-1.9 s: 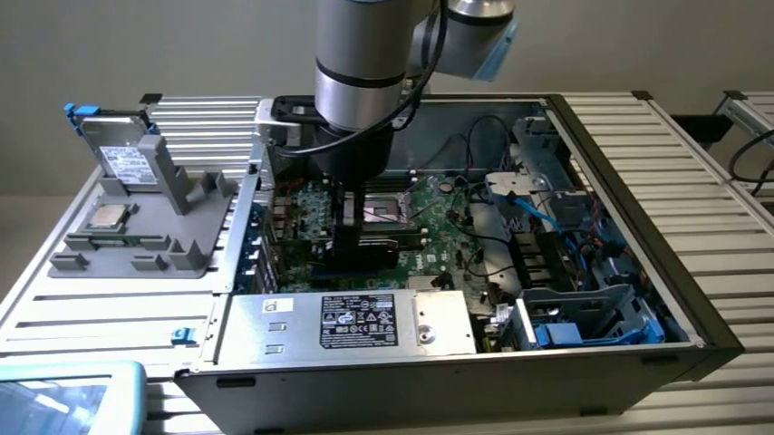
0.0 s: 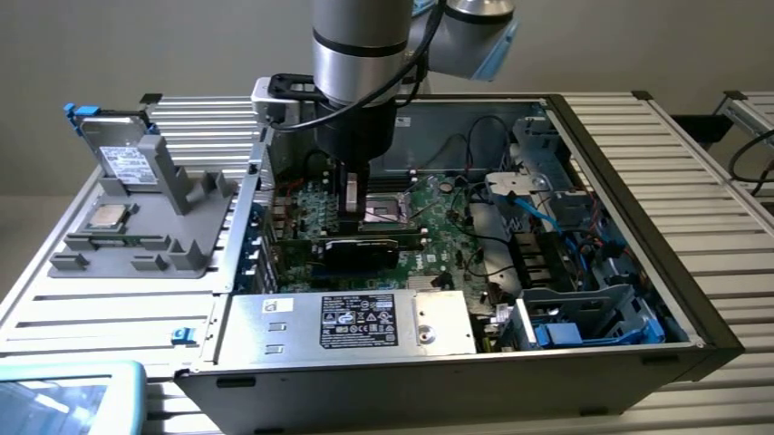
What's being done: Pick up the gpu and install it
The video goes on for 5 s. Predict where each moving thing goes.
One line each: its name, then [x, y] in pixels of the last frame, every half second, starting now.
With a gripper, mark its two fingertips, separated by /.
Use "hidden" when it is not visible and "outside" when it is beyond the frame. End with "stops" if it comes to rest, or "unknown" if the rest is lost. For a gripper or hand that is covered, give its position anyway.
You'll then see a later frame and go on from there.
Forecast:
gripper: [348, 227]/[348, 228] [348, 227]/[348, 228] [348, 227]/[348, 228] [348, 227]/[348, 228] [345, 227]/[345, 228] [333, 228]/[333, 229] [320, 230]/[320, 231] [318, 231]/[318, 232] stops

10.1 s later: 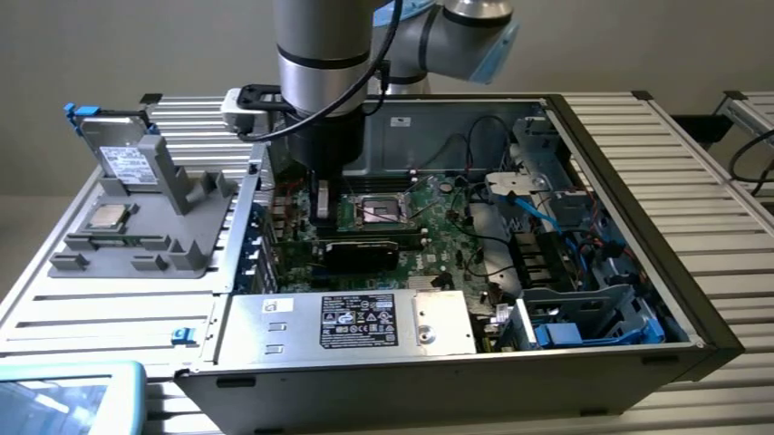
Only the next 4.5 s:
gripper: [326, 231]/[326, 232] [344, 232]/[344, 233] [362, 233]/[363, 234] [376, 233]/[376, 234] [378, 232]/[378, 233] [378, 234]/[378, 236] [378, 239]/[378, 240] [378, 241]/[378, 242] [377, 236]/[377, 238] [377, 232]/[377, 233]

